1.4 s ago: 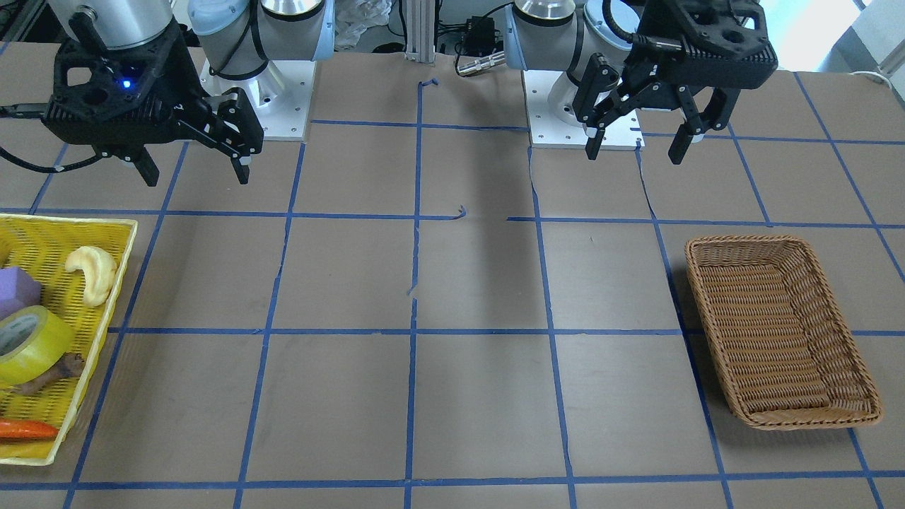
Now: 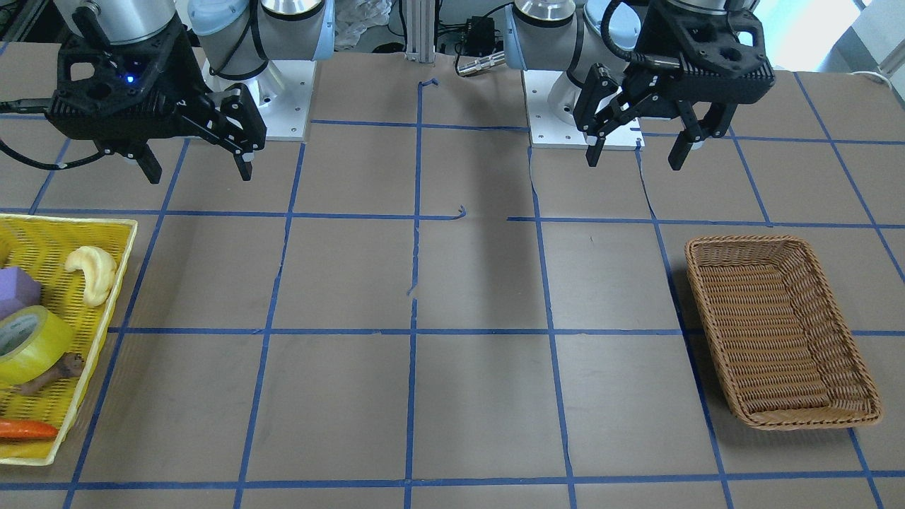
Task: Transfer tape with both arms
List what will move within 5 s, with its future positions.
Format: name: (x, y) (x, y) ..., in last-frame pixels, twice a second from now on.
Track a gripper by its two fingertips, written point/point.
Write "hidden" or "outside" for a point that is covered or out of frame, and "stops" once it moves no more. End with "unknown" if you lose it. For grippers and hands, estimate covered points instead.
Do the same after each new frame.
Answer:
robot's right gripper: (245, 176)/(163, 178) (246, 177)/(164, 180) (248, 173)/(167, 177) (235, 173)/(154, 176) (154, 195)/(72, 198) (78, 265)/(2, 271) (60, 319)/outside (69, 331)/(11, 341) (57, 340)/outside (66, 334)/(11, 350) (69, 330)/(18, 345)

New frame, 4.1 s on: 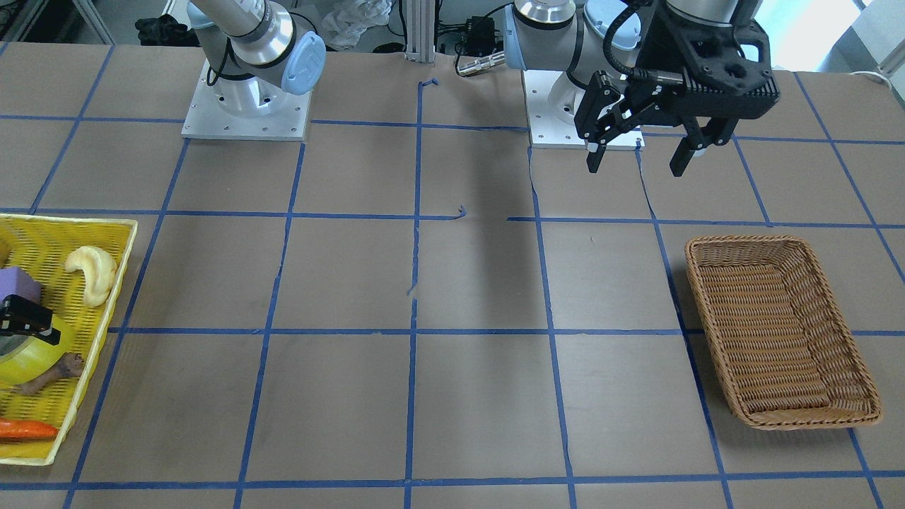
yellow tape roll: (30, 345) (30, 345) (30, 345) (32, 347) (37, 352) (41, 357) (103, 356) (227, 348) (351, 341) (384, 352) (414, 364)
robot's right gripper: (57, 340)/outside (68, 331)/(14, 347) (69, 330)/(21, 345) (56, 336)/(43, 340) (37, 328)/(23, 332) (52, 328)/(36, 333) (138, 336)/(121, 340) (277, 344)/(262, 346) (390, 329)/(377, 329) (435, 326)/(423, 326) (448, 353)/(436, 353)

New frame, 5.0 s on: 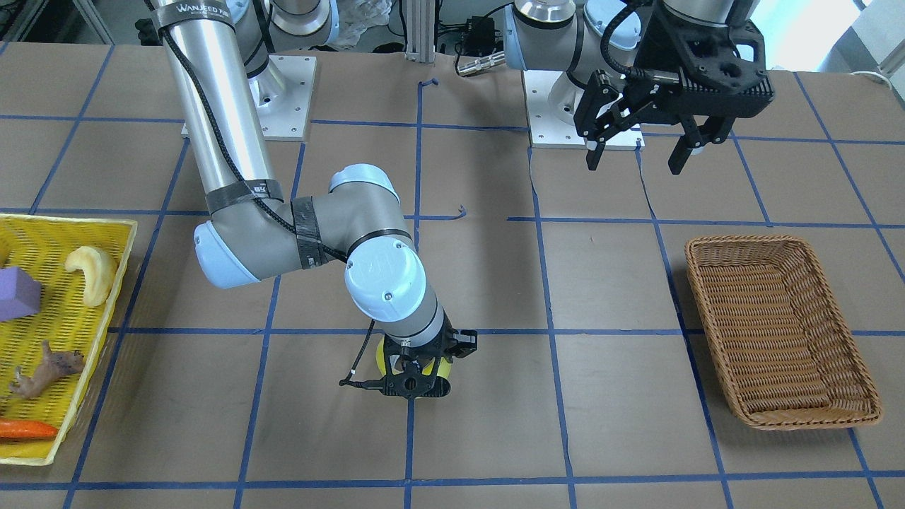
yellow tape roll: (414, 363) (416, 372) (417, 380) (417, 380) (417, 380) (417, 380) (417, 380) (416, 381) (446, 379) (572, 362) (699, 346)
robot's left gripper: (668, 170)/(593, 166) (671, 168)/(595, 164) (672, 167)/(597, 163) (657, 196)/(585, 192) (590, 302)/(523, 296) (501, 360)/(442, 358) (477, 374)/(425, 374) (457, 381)/(426, 383) (457, 387)/(444, 387) (583, 396)/(569, 396) (732, 358)/(718, 357)
robot's right gripper: (448, 352)/(436, 352) (445, 369)/(415, 368) (441, 354)/(380, 355) (348, 266)/(274, 263) (289, 180)/(210, 181) (283, 178)/(205, 182) (279, 192)/(200, 195) stops

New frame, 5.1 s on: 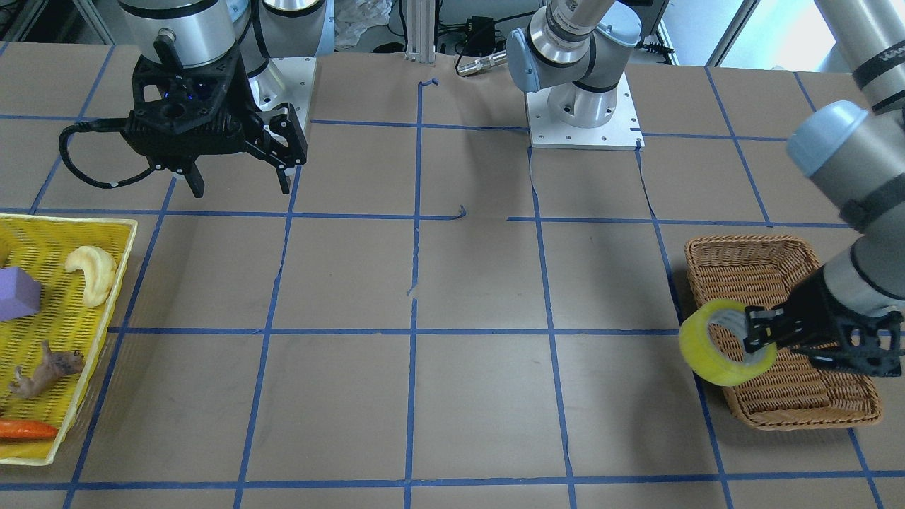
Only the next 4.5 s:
yellow tape roll: (727, 342) (763, 336) (783, 334) (773, 340) stops
robot's left gripper: (761, 348)/(748, 346) (829, 335)/(816, 332) (810, 345)/(798, 342) (804, 351)/(785, 346) (832, 337)/(779, 321) (753, 301)/(687, 289) (673, 216)/(601, 210) (668, 163)/(593, 155) (669, 185)/(594, 177) (667, 186)/(592, 179)

